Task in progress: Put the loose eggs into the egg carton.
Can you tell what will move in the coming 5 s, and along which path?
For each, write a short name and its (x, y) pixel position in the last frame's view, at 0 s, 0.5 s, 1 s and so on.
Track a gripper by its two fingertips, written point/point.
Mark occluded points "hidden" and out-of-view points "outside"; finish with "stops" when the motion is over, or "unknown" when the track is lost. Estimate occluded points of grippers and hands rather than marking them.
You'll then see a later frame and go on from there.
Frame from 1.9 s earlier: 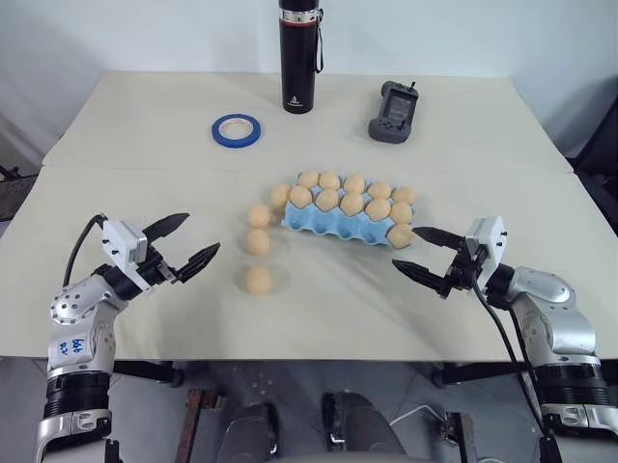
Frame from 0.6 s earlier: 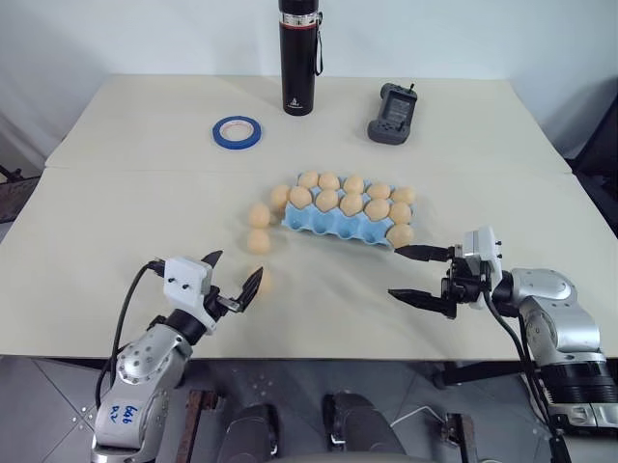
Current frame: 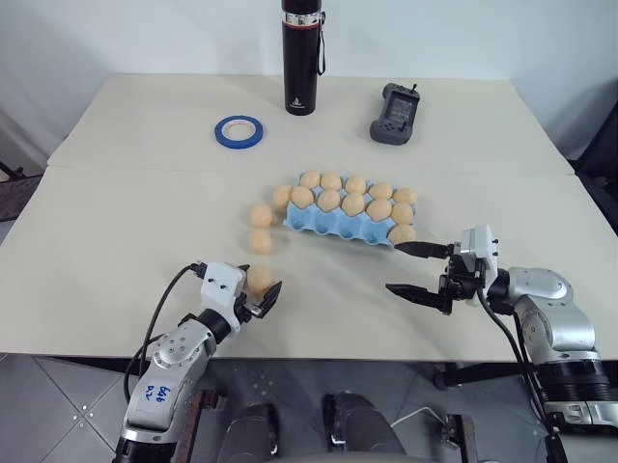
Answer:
brown egg: (260, 279) (285, 253) (330, 218) (368, 203) (380, 219) (381, 229) stops
brown egg: (260, 241) (265, 240) (266, 239) (265, 239) (266, 239) (266, 239) (266, 240) (266, 240) (267, 240) (266, 240) (277, 238)
left gripper: (249, 265)/(282, 281) (272, 243)/(304, 256) (317, 211)/(349, 221) (354, 197)/(386, 209) (368, 195)/(399, 217) (346, 191)/(379, 217) (282, 189)/(321, 213) (227, 235)/(267, 249) (235, 232)/(273, 245) (255, 223)/(291, 235) (271, 223)/(301, 233)
right gripper: (394, 246)/(385, 285) (402, 240)/(390, 278) (421, 236)/(404, 272) (436, 237)/(412, 270) (438, 237)/(413, 270) (437, 235)/(413, 268) (433, 233)/(411, 267) (428, 235)/(409, 270) (426, 233)/(409, 270) (424, 237)/(408, 273) (425, 239)/(408, 274)

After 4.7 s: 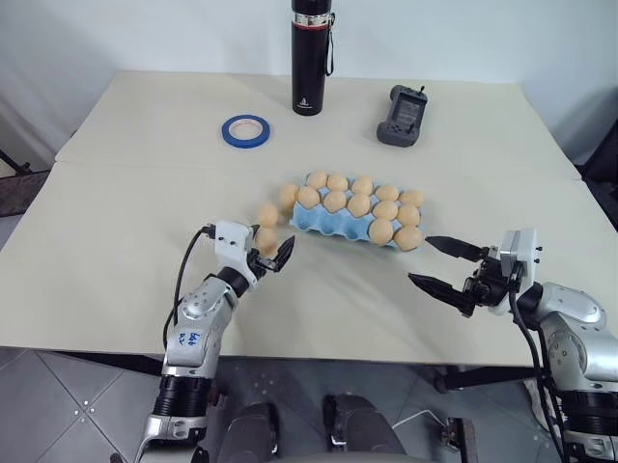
brown egg: (266, 240) (285, 236) (309, 228) (350, 209) (356, 225) stops
brown egg: (267, 215) (268, 215) (268, 215) (268, 215) (268, 215) (267, 215) (268, 215) (270, 215) (267, 214) (267, 214) (289, 208)
left gripper: (260, 225)/(295, 235) (279, 223)/(306, 232) (304, 216)/(324, 224) (343, 195)/(366, 204) (340, 198)/(375, 216) (304, 214)/(338, 234) (238, 234)/(273, 246) (208, 230)/(242, 242) (238, 203)/(269, 217) (258, 203)/(286, 219) (281, 198)/(307, 213)

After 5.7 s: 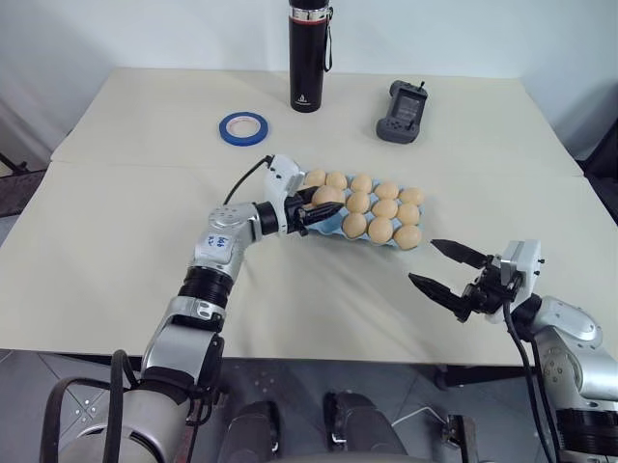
brown egg: (325, 198) (329, 214) stops
brown egg: hidden hidden (289, 195) (290, 195) (291, 195) (289, 194) (289, 194) (288, 194) (285, 193) (278, 190) (267, 182)
left gripper: (319, 187)/(344, 205) (324, 180)/(347, 205) (267, 172)/(295, 196) (203, 199)/(237, 214) (210, 194)/(243, 208) (243, 177)/(272, 193) (259, 176)/(287, 191) (265, 175)/(292, 191) (267, 177)/(294, 193) (269, 181)/(289, 192) (258, 175)/(274, 182)
right gripper: (431, 241)/(408, 274) (433, 239)/(409, 271) (432, 238)/(409, 272) (432, 240)/(410, 274) (435, 233)/(413, 266) (447, 226)/(422, 258) (454, 227)/(427, 257) stops

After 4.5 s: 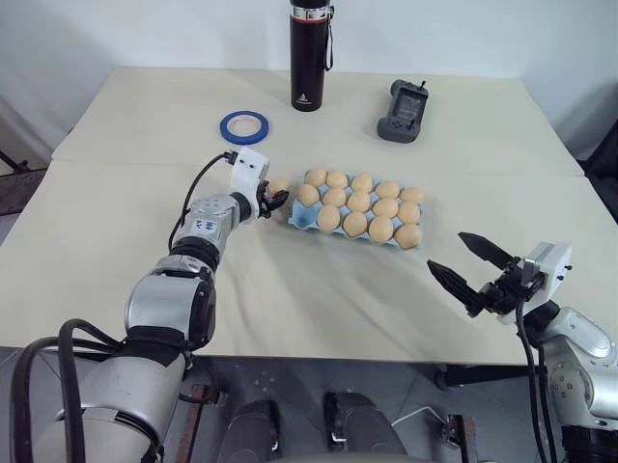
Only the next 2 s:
brown egg: (278, 190) (267, 182) (245, 161) (259, 172) (296, 204)
left gripper: (269, 181)/(289, 192) (258, 175)/(274, 182) (235, 155)/(254, 162) (251, 163)/(269, 173) (293, 188)/(308, 206)

